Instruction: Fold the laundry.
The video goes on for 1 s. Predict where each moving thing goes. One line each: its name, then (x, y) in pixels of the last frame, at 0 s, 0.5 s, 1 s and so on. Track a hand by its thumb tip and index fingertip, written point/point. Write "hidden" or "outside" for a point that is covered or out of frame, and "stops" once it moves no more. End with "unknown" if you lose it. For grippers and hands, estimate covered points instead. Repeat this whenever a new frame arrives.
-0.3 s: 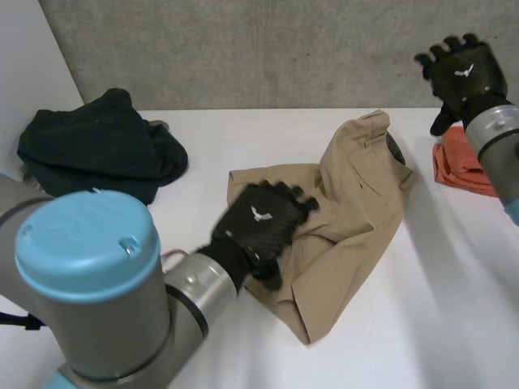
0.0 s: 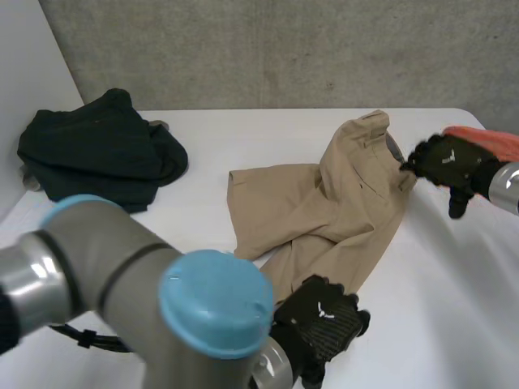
khaki shorts: (326, 220) (324, 212) (317, 203)
left black-gloved robot hand: (311, 387)/(366, 318) (292, 314)/(326, 264) (273, 267)/(301, 219)
right black-gloved robot hand: (455, 216)/(402, 168) (427, 207)/(385, 165) (418, 186)/(387, 163)

